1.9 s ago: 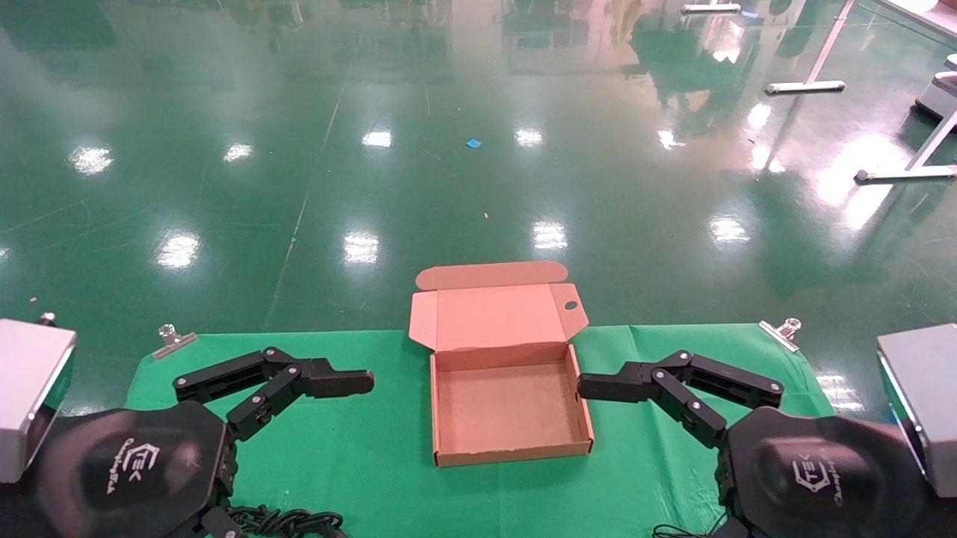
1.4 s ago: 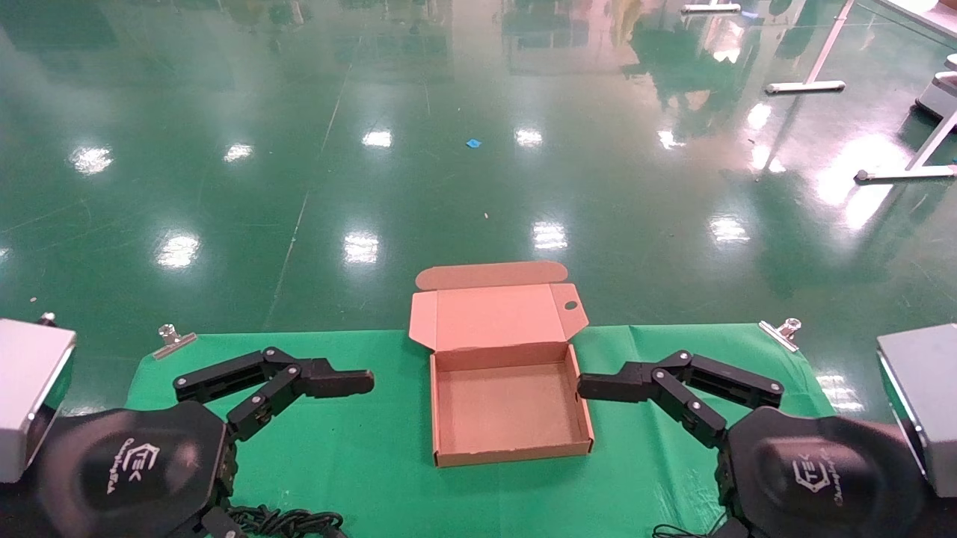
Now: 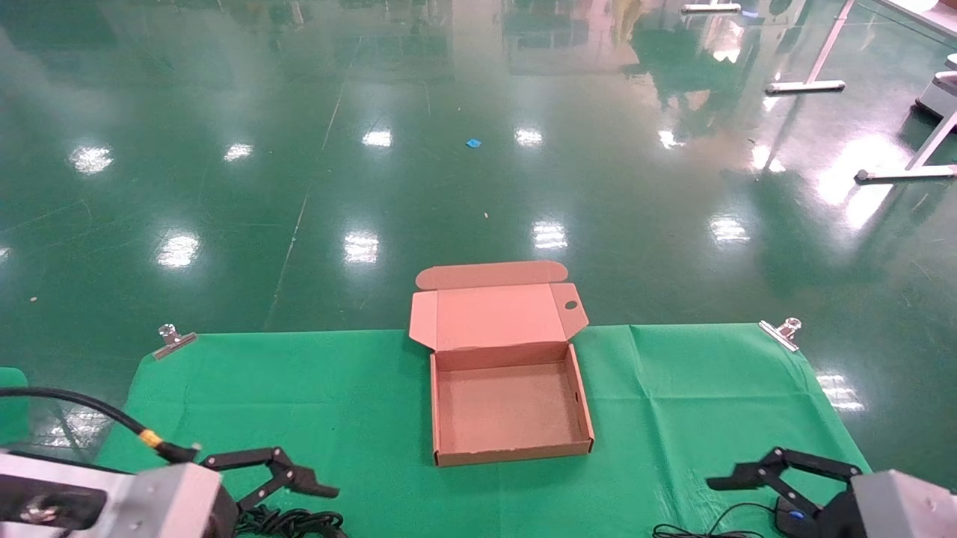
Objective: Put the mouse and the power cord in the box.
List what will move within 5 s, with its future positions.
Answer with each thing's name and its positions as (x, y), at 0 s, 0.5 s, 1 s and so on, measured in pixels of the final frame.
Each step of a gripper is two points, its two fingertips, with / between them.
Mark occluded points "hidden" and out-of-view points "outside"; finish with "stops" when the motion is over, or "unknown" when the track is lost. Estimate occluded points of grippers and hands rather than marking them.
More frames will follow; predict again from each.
black wired mouse: (800, 522) (800, 522) (800, 522) hidden hidden hidden hidden hidden (800, 522) (667, 383) (616, 375)
bundled black power cord: (281, 526) (281, 526) (281, 526) (281, 526) (281, 526) (281, 526) (281, 526) (281, 529) (293, 511) (354, 347) (375, 208)
robot's left gripper: outside/(331, 504) outside/(303, 506) (263, 531)/(281, 467) outside/(276, 479) outside/(275, 499) outside/(275, 504) outside/(276, 513) outside/(274, 525) (287, 517)/(290, 502) (349, 373)/(347, 360) (375, 243)/(370, 231)
robot's right gripper: outside/(709, 510) outside/(764, 524) outside/(766, 500) outside/(736, 504) outside/(736, 512) outside/(736, 514) outside/(737, 524) outside/(741, 537) (770, 509)/(769, 504) (775, 376)/(775, 372) (630, 324)/(630, 320)

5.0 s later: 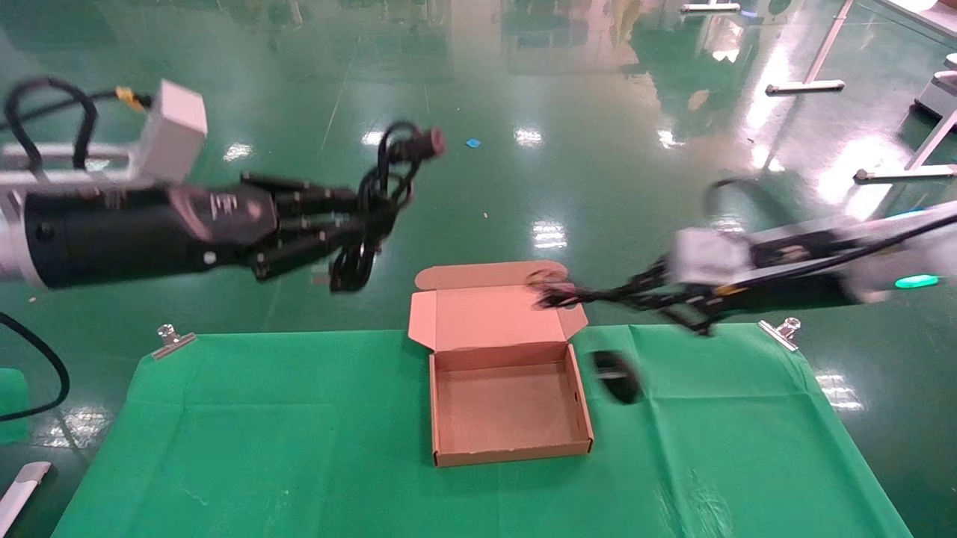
black wired mouse: (616, 375) (458, 407) (472, 392) stops
bundled black power cord: (375, 208) (345, 212) (351, 251) (448, 310) (545, 388) (533, 398) (529, 418) stops
robot's left gripper: (375, 243)/(370, 231) (351, 233)/(346, 220) (349, 265)/(345, 251) (437, 322)/(436, 307) (518, 385)/(519, 371) (521, 407)/(521, 395) (521, 415)/(521, 396) (526, 437)/(517, 395) (503, 442)/(484, 376) (446, 455)/(430, 367) (361, 528)/(362, 395)
robot's right gripper: (630, 324)/(630, 320) (536, 377)/(537, 374) (545, 391)/(545, 388) (568, 398)/(568, 391) (734, 366)/(735, 339) (888, 417)/(885, 353) (867, 413)/(865, 338) (778, 393)/(784, 319) (697, 401)/(707, 322) (631, 451)/(640, 355) outside/(588, 426)

